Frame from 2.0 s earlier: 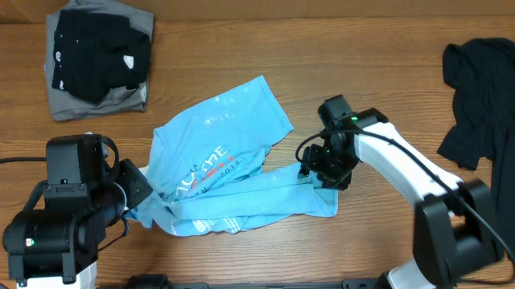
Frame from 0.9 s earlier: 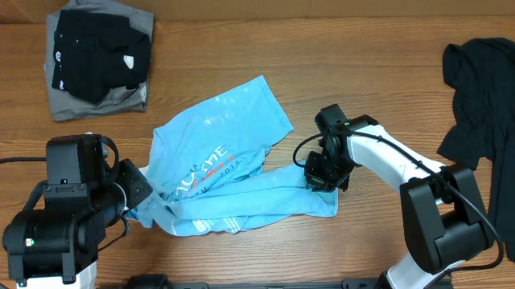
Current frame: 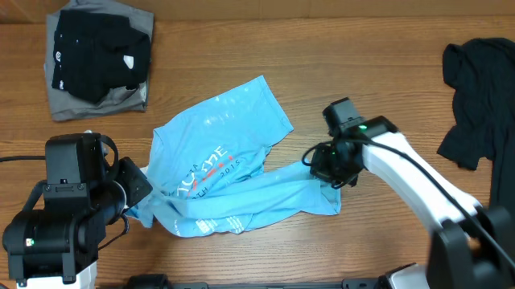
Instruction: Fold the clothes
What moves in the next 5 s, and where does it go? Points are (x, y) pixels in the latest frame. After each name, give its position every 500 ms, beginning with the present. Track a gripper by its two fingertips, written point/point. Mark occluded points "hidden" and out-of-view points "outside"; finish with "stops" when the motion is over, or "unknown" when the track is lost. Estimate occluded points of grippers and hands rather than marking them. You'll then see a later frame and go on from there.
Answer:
light blue T-shirt: (227, 165) (228, 162) (217, 185) (251, 154) (259, 53) (266, 45) (273, 70) (276, 108) (272, 132) (279, 72) (269, 71)
robot's left gripper: (134, 180)/(134, 180) (114, 174)/(115, 174) (54, 211)/(54, 211) (103, 62)/(103, 62) outside (160, 65)/(161, 64) (160, 92)/(161, 92) (152, 105)/(152, 105) (148, 40)/(148, 40) outside (155, 52)/(155, 52)
robot's right gripper: (319, 178)/(319, 178) (355, 146)/(355, 146) (424, 128)/(424, 128) (401, 41)/(401, 41) outside (404, 71)/(404, 71) (400, 112)/(400, 112) (432, 112)/(432, 112) (425, 56)/(425, 56) outside (439, 77)/(439, 77)

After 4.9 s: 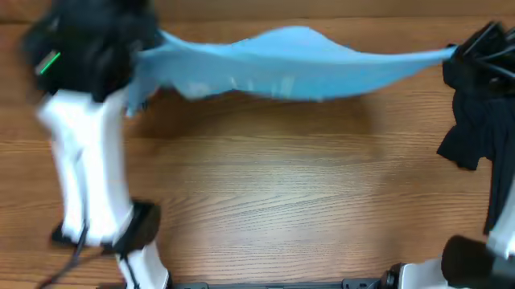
light blue T-shirt: (268, 67) (275, 87) (266, 92) (254, 110) (233, 171) (262, 168) (270, 166) (258, 178) stops
robot's left gripper: (123, 24)/(123, 24) (162, 66)/(162, 66) (120, 62)/(121, 62) (88, 81)/(88, 81) outside (61, 39)/(61, 38) (143, 26)/(182, 12) (148, 66)/(187, 58) (173, 107)/(200, 102) (175, 123)/(206, 118) (175, 122)/(207, 117)
robot's right gripper: (458, 52)/(458, 52) (437, 84)/(437, 84) (457, 83)/(457, 83) (474, 99)/(474, 99) (504, 114)/(504, 114) (491, 55)/(491, 55) (406, 35)/(434, 62) (388, 75)/(413, 96) (360, 105)/(385, 116) (371, 112)/(389, 121) (369, 115)/(384, 122)

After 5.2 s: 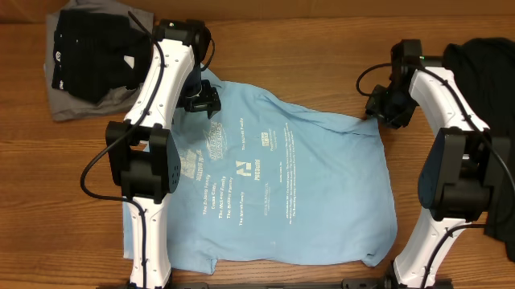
light blue T-shirt: (258, 178) (259, 178) (273, 165) (276, 162) stops
robot's left gripper: (174, 122)/(209, 117) (175, 120)/(210, 114) (177, 113)/(212, 107) (179, 106)/(214, 98) (160, 79)/(203, 68) (140, 81)/(189, 68) (127, 166)/(178, 152) (160, 219)/(201, 206) (179, 232)/(209, 222) (188, 218)/(210, 209) (180, 224)/(216, 210)
robot's right gripper: (370, 118)/(382, 124) (376, 112)/(376, 112) (415, 76)/(416, 76) (412, 78)/(437, 104) (441, 49)/(472, 83) (439, 92)/(475, 129) (408, 142)/(448, 172) (369, 178)/(404, 203) (363, 196)/(369, 202) (374, 182)/(374, 182) (396, 194)/(396, 194)

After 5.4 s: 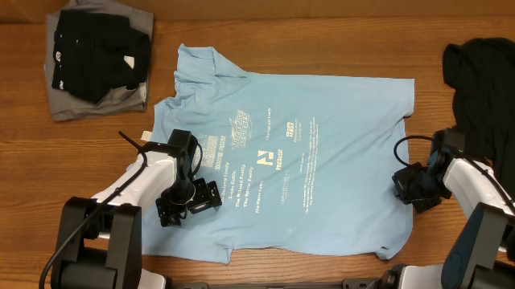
robot's left gripper: (180, 223)/(216, 209) (180, 223)/(216, 209) (180, 223)/(216, 210) (159, 207)/(200, 194) (159, 240)/(200, 221) (171, 261)/(208, 246) (191, 255)/(229, 249) (203, 258)/(231, 256) (216, 255)/(216, 255) (228, 190)/(233, 190) (204, 175)/(217, 176)
robot's right gripper: (398, 196)/(398, 196) (398, 197)/(398, 197) (419, 206)/(419, 206) (438, 162)/(451, 187) (396, 169)/(416, 189) (368, 167)/(391, 182) (366, 162)/(391, 178) stops

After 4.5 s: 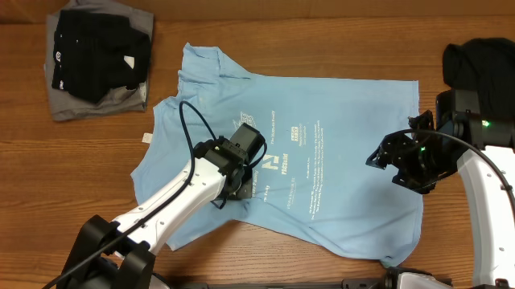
light blue T-shirt: (282, 158) (282, 158) (282, 158) (282, 158) (282, 158) (282, 158) (286, 155) (291, 151) stops
robot's left gripper: (228, 190)/(233, 190) (204, 175)/(217, 176) (199, 220)/(235, 224) (196, 241)/(230, 239) (191, 230)/(224, 223) (208, 231)/(209, 231) (210, 182)/(210, 182) (184, 150)/(224, 150) (196, 184)/(231, 183) (200, 189)/(230, 188) (194, 182)/(223, 179)

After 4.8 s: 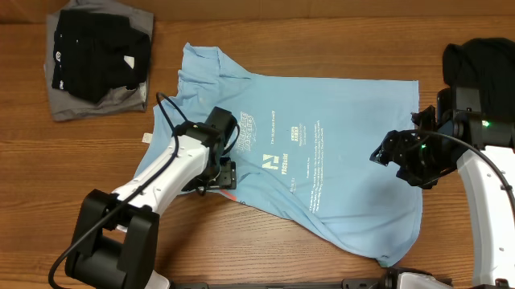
robot's left gripper: (195, 186)/(225, 185) (198, 177)/(226, 174) (213, 167)/(213, 167) (177, 128)/(183, 125) (168, 156)/(191, 144) (185, 165)/(210, 157) (182, 160)/(207, 153) (192, 164)/(206, 160) (198, 159)/(198, 159) (184, 115)/(184, 115) (137, 128)/(169, 108)
robot's right gripper: (371, 159)/(396, 174) (366, 172)/(391, 187) (366, 174)/(391, 189) (366, 174)/(391, 190) (365, 170)/(392, 186) stops

